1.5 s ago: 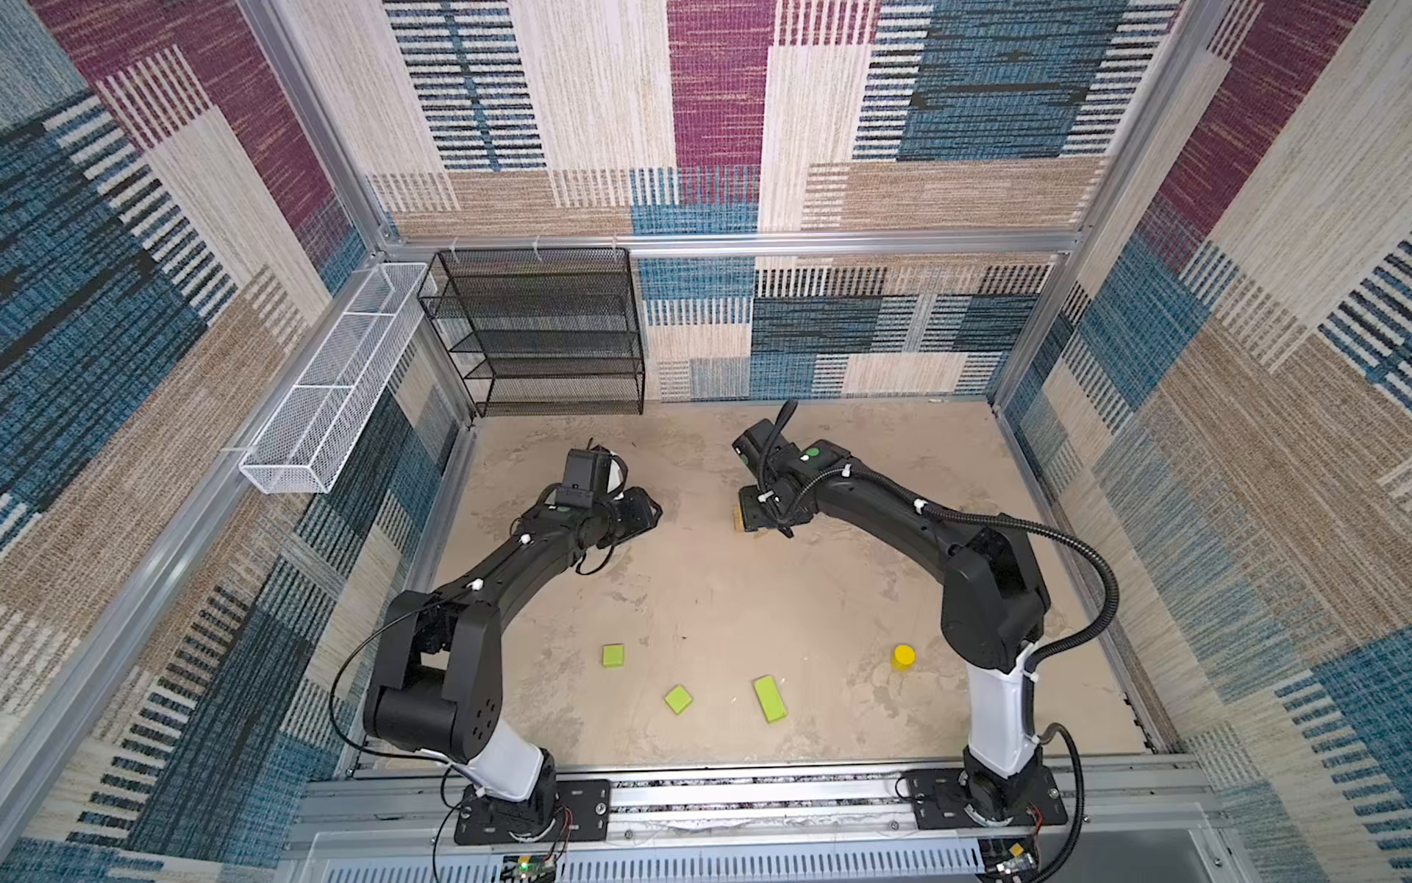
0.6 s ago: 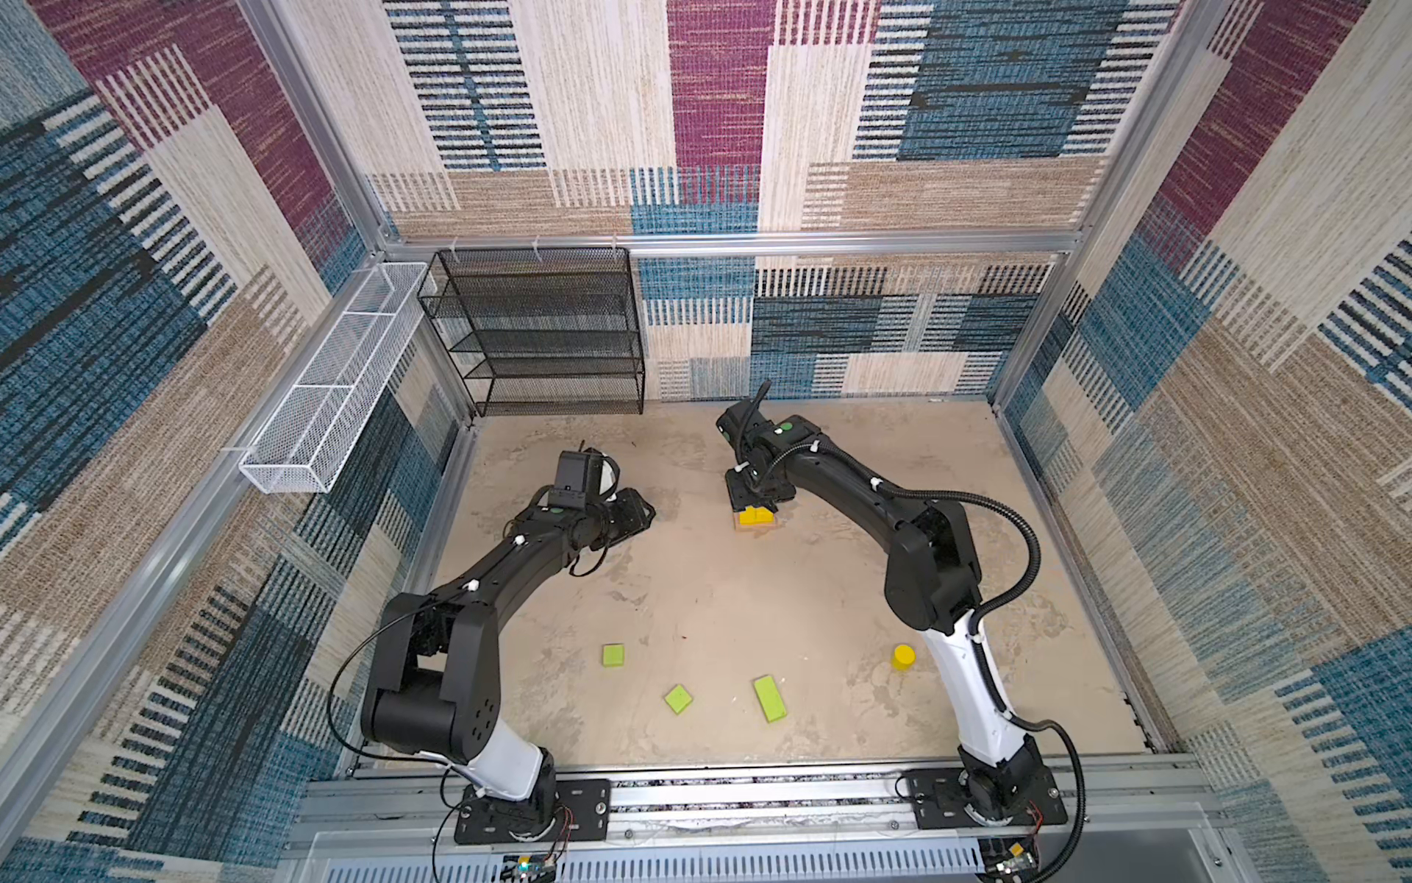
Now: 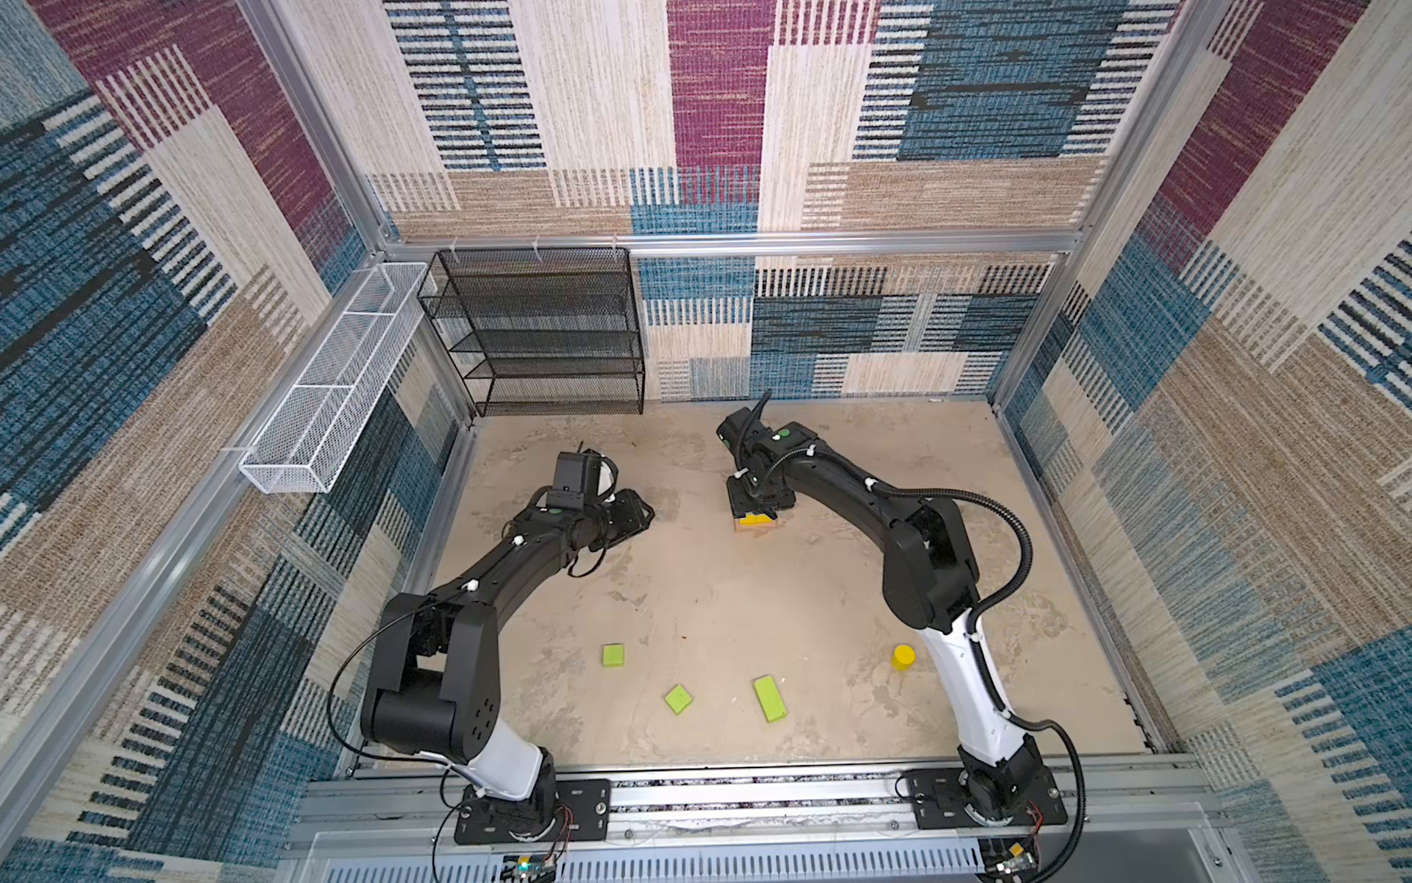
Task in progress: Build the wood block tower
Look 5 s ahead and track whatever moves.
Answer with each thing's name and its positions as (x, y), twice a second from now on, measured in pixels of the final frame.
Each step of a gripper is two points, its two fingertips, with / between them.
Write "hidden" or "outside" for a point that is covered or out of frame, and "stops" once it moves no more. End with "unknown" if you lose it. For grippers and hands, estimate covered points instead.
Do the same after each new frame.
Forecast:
robot's right gripper: (740, 508)/(770, 503) (739, 505)/(769, 500) (741, 501)/(771, 498) (741, 502)/(771, 499) (738, 503)/(770, 500) (737, 504)/(771, 501) (740, 506)/(772, 504) (740, 506)/(772, 504) (738, 506)/(773, 504) (733, 503)/(779, 500) (744, 486)/(798, 483)

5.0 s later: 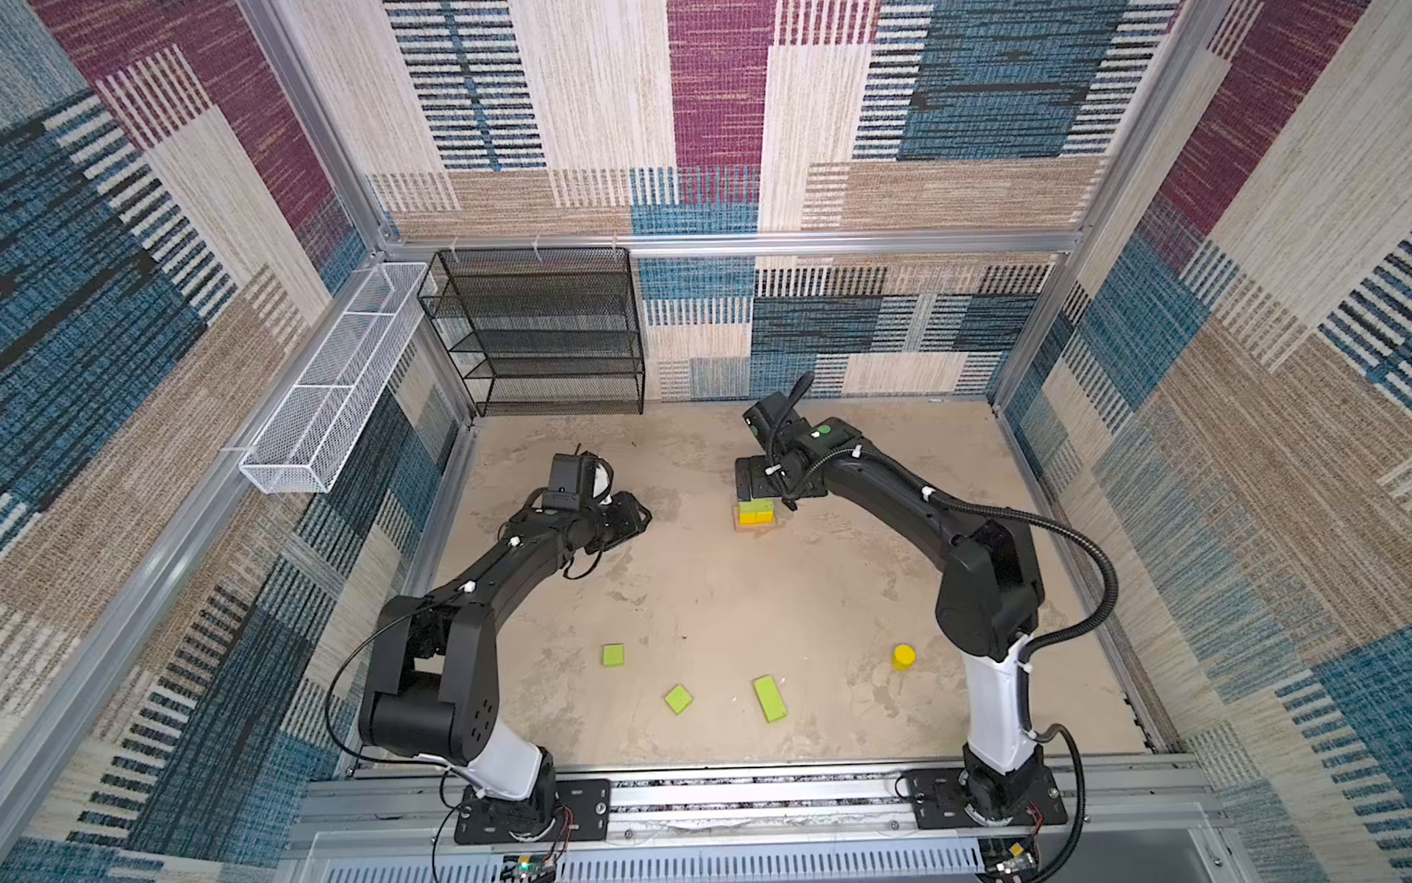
robot's left gripper: (632, 526)/(650, 516) (600, 551)/(622, 543) (599, 595)/(630, 587) (591, 646)/(631, 639) (597, 664)/(630, 658) (605, 659)/(629, 654) (608, 659)/(626, 655) (615, 634)/(633, 630) (649, 586)/(668, 583) (700, 527)/(717, 526) (730, 497)/(747, 496)
robot's right gripper: (744, 486)/(798, 483) (774, 459)/(828, 463) (777, 438)/(826, 447) (786, 441)/(830, 451) (791, 443)/(834, 455) (793, 444)/(835, 456) (792, 445)/(834, 457) (795, 444)/(836, 457) (800, 446)/(841, 459) (818, 447)/(859, 463) (827, 451)/(869, 468)

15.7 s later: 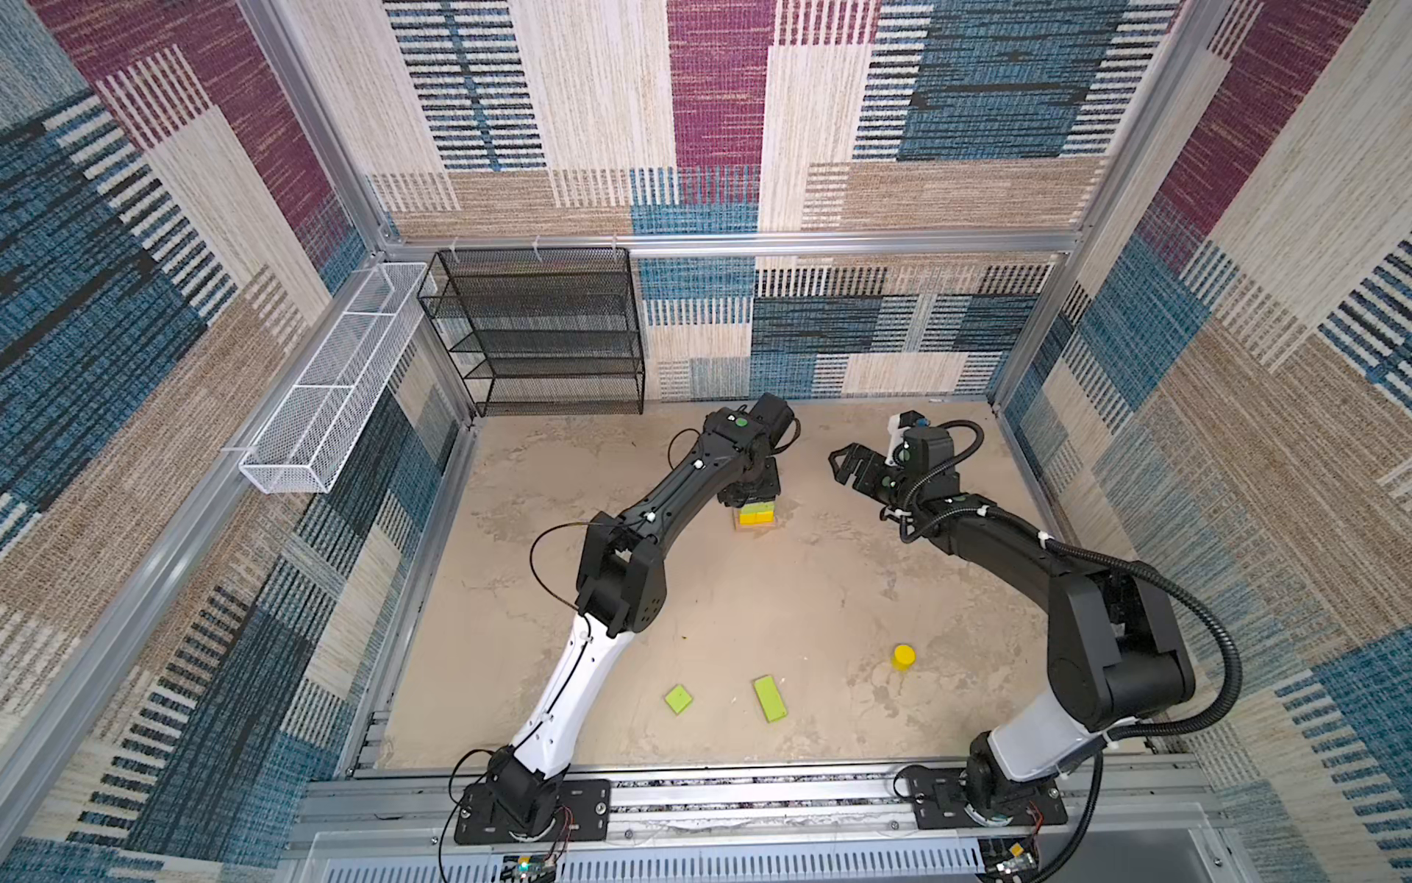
robot's left gripper: (741, 500)/(762, 497) (733, 489)/(767, 484) (707, 481)/(744, 479) (649, 503)/(687, 502) (592, 513)/(627, 507) (582, 514)/(617, 508) stops
robot's right gripper: (832, 456)/(871, 475) (833, 455)/(872, 475) (836, 447)/(876, 463) (740, 500)/(779, 493) (676, 630)/(713, 601) (671, 693)/(701, 656) (677, 719)/(700, 687) (672, 716)/(693, 691) (671, 712)/(688, 694) (672, 707)/(685, 694) (683, 656)/(696, 646)

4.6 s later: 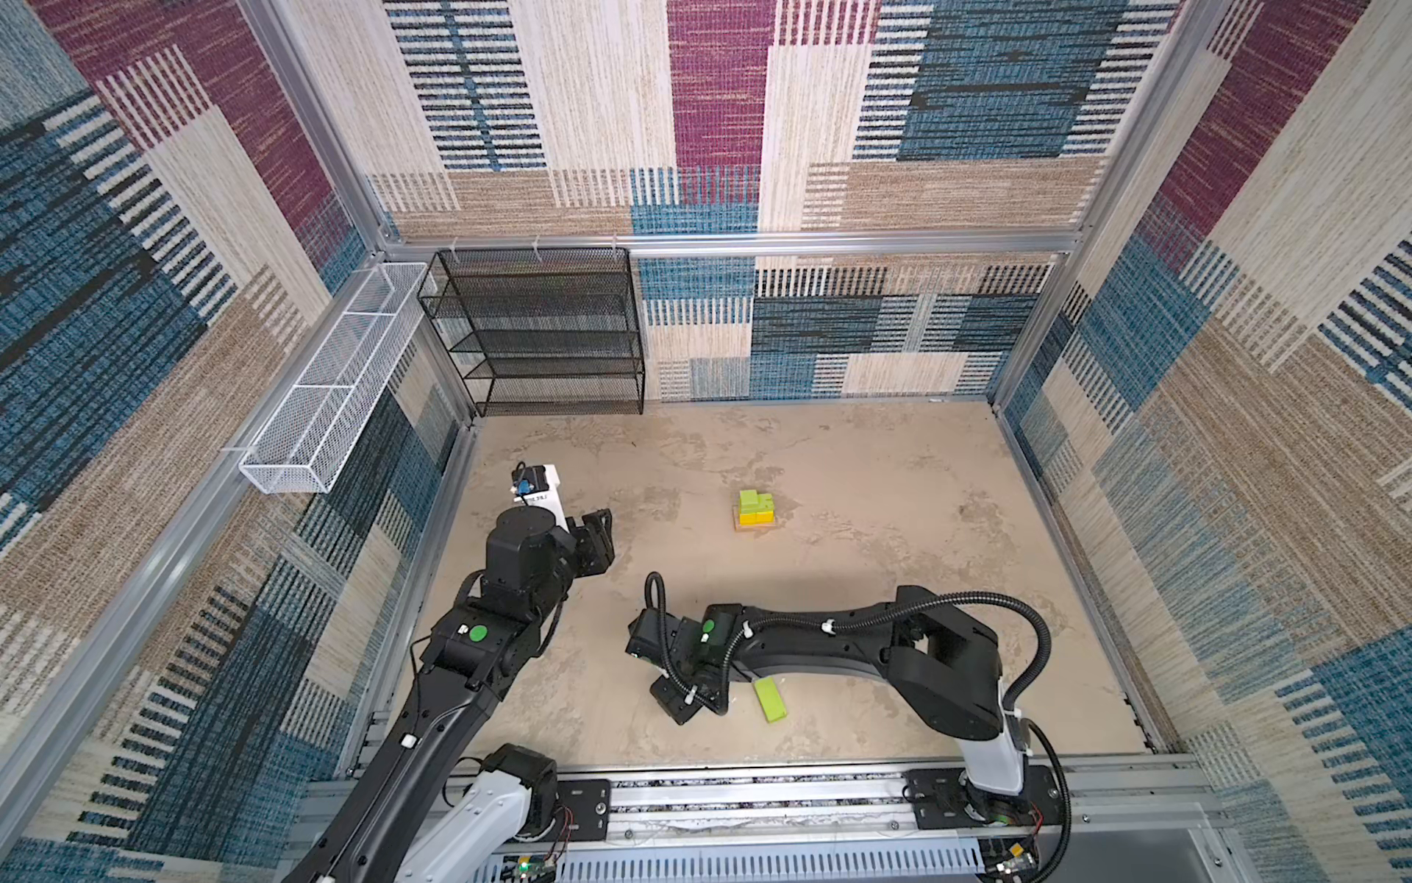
robot's right gripper: (674, 703)/(683, 694) (695, 625)/(709, 616) (748, 521)/(763, 516) (772, 479)/(787, 475) (769, 489)/(783, 485) stops

